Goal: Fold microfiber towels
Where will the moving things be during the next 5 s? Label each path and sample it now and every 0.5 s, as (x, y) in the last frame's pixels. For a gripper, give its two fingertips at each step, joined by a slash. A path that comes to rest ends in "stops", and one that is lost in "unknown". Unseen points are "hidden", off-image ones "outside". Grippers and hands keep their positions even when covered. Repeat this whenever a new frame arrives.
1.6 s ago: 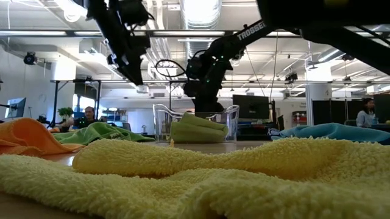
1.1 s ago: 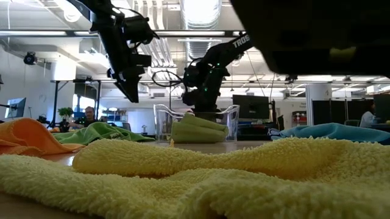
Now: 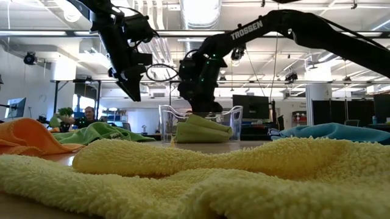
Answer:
robot's left gripper: (135, 100)/(138, 101) (136, 99)/(139, 100) (136, 99)/(139, 100) (126, 98)/(128, 98) (107, 103)/(108, 103) (114, 96)/(112, 91) (142, 96)/(140, 88) (164, 98)/(166, 83) (173, 106)/(174, 85) (170, 142)/(177, 122) (171, 156)/(178, 137)
robot's right gripper: (194, 126)/(194, 126) (192, 130)/(192, 130) (187, 120)/(187, 120) (201, 80)/(201, 80) (210, 61)/(210, 61) (247, 61)/(247, 61) (300, 51)/(300, 51) (342, 47)/(342, 47) (381, 51)/(374, 64) outside/(381, 74) outside

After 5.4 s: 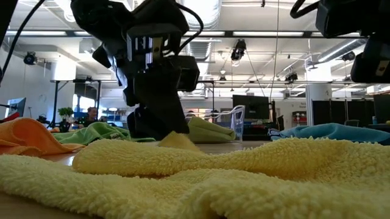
yellow microfiber towel: (225, 173) (225, 172) (225, 171) (225, 170) (225, 170) (227, 156) (241, 118) (215, 90) (215, 69) (218, 63) (210, 62)
robot's left gripper: (180, 147)/(184, 134) (188, 136)/(188, 136) (191, 120)/(191, 120) (190, 121)/(190, 121) (189, 123)/(189, 123) (192, 90)/(192, 89) (174, 47)/(174, 46) (164, 1)/(164, 1) outside outside outside
robot's right gripper: outside outside outside outside outside outside (338, 30)/(338, 30) outside outside outside outside

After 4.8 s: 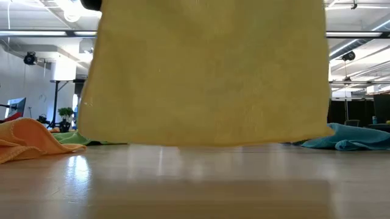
yellow microfiber towel: (208, 63) (212, 60) (209, 84) (206, 108) (204, 127) (205, 127) (203, 125) (202, 125) (199, 128) (200, 134) (202, 136)
robot's left gripper: outside outside (148, 65)/(148, 65) (156, 90)/(156, 90) (138, 96)/(138, 96) (145, 89)/(145, 89) (154, 78)/(154, 78) (139, 82)/(139, 82) (131, 88)/(130, 88) (113, 114)/(113, 113) (113, 117)/(113, 117)
robot's right gripper: outside outside (262, 51)/(262, 51) (259, 90)/(259, 90) (282, 83)/(282, 83) (281, 84)/(281, 84) (262, 74)/(262, 74) (274, 84)/(274, 84) (280, 97)/(280, 97) (292, 108)/(292, 108) (302, 117)/(302, 117)

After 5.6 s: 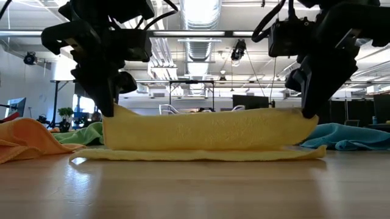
yellow microfiber towel: (204, 138) (203, 150) (203, 150) (203, 150) (196, 150) (196, 148) stops
robot's left gripper: (111, 117)/(110, 117) (113, 118)/(107, 115) (121, 102)/(116, 97) (137, 42)/(135, 36) (131, 36)/(129, 30) (140, 56)/(139, 52) (143, 54)/(142, 50) (132, 57)/(131, 54) (128, 56)/(126, 53) (125, 58)/(123, 55) (119, 66)/(117, 64)
robot's right gripper: (307, 119)/(307, 119) (312, 115)/(308, 118) (302, 87)/(300, 96) (286, 128)/(290, 133) (283, 161)/(284, 162) (274, 155)/(274, 155) (262, 134)/(263, 134) (261, 123)/(261, 123) (181, 100)/(181, 100) (152, 136)/(153, 136) (222, 159)/(222, 159)

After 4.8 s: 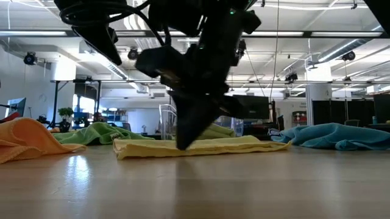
yellow microfiber towel: (197, 147) (197, 147) (197, 147) (202, 150) (231, 162) (240, 161) (244, 157) (246, 155) stops
robot's left gripper: (120, 63)/(118, 61) (118, 66)/(117, 64) (117, 66)/(116, 63) (116, 69)/(115, 66) (105, 81)/(103, 78) (100, 86)/(97, 82) (98, 97)/(94, 92) (140, 79)/(124, 71) (164, 108)/(147, 107) (176, 130)/(153, 136) (189, 137)/(167, 150)
robot's right gripper: (183, 147)/(183, 148) (199, 147)/(199, 147) (164, 137)/(164, 137) (185, 158)/(186, 158) (270, 180)/(270, 180) (289, 158)/(289, 157) (315, 84)/(315, 84) (388, 79)/(388, 79) (363, 86)/(363, 86) (340, 84)/(340, 84) (336, 82)/(335, 83)

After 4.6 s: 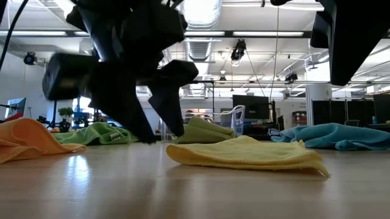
yellow microfiber towel: (246, 155) (249, 155) (252, 155) (253, 155) (253, 155) (250, 151) (247, 148) (244, 145) (241, 139) (241, 133) (229, 97)
robot's left gripper: (178, 135)/(154, 144) (194, 134)/(172, 147) (197, 147)/(173, 162) (195, 154)/(181, 163) (189, 152)/(188, 152) (188, 130)/(188, 130) (189, 123)/(189, 123) (186, 118)/(186, 118) (186, 110)/(186, 110) (176, 109)/(176, 109) (151, 63)/(151, 63)
robot's right gripper: (339, 83)/(339, 84) (334, 83)/(334, 84) (331, 83)/(331, 83) (323, 70)/(323, 71) (312, 62)/(312, 62) (306, 63)/(306, 64) (302, 106)/(301, 114) (294, 151)/(284, 149) (287, 184)/(283, 177) (290, 145)/(290, 145) (285, 41)/(285, 42)

